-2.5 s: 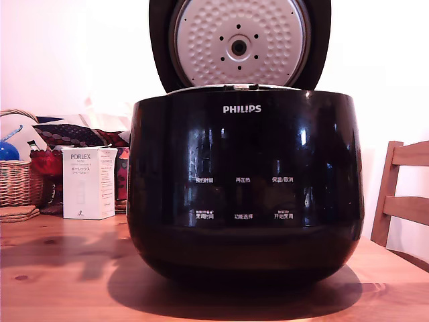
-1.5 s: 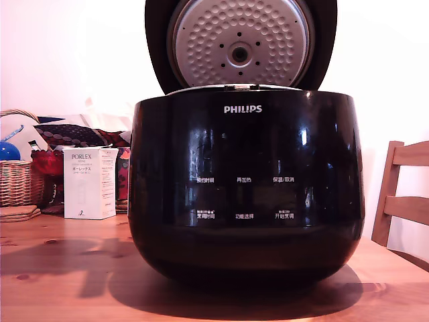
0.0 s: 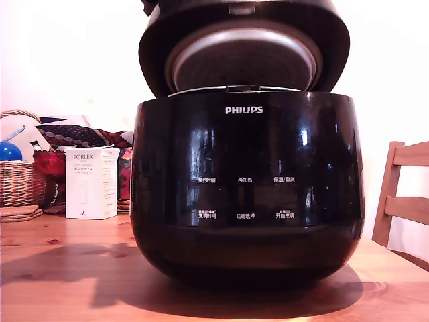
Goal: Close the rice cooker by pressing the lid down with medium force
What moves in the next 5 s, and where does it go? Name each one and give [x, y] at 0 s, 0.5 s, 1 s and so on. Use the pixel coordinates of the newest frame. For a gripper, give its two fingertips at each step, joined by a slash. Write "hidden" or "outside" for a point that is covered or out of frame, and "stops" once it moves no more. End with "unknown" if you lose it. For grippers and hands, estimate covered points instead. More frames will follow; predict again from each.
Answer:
black rice cooker lid: [244, 44] [245, 52] [246, 60] [246, 66] [246, 66] [246, 66] [246, 66] [246, 67] stops
black robot gripper: [200, 30]/[204, 27] [195, 40]/[200, 36] [196, 48]/[200, 45] [203, 53]/[207, 51] [206, 51]/[210, 48] [210, 49]/[214, 46] [210, 49]/[214, 45] [205, 50]/[209, 46] [207, 52]/[210, 49] [201, 42]/[204, 39] [172, 16]/[174, 11]

